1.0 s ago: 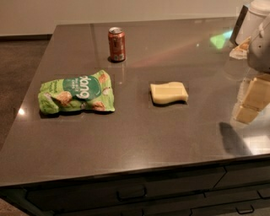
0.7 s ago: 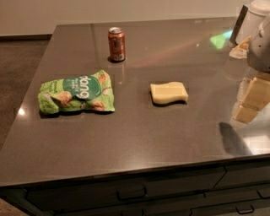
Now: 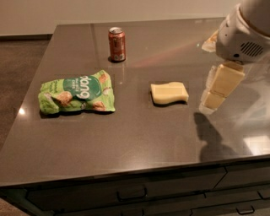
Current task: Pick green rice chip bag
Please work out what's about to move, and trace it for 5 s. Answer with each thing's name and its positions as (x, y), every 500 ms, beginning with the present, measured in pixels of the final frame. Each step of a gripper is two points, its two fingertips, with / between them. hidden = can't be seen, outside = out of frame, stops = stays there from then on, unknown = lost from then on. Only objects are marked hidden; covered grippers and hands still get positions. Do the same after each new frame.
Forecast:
green rice chip bag: (78, 94) (78, 94) (78, 94) (78, 94) (78, 94) (78, 94) (78, 94) (78, 94) (78, 94) (78, 91) (80, 87)
robot gripper: (205, 112)/(202, 48) (172, 104)/(173, 45) (143, 100)/(145, 46) (120, 102)/(123, 51) (102, 103)/(104, 54) (92, 104)/(94, 58) (86, 108)/(87, 63) (82, 111)/(82, 68) (81, 109)/(80, 76) (83, 102)/(83, 85) (87, 94)/(87, 86)

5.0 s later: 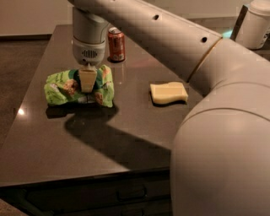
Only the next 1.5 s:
green rice chip bag: (80, 87) (71, 76) (62, 64) (56, 57)
robot gripper: (87, 94)/(87, 86) (81, 83)/(80, 75) (74, 72)/(74, 65) (70, 65)/(70, 58)

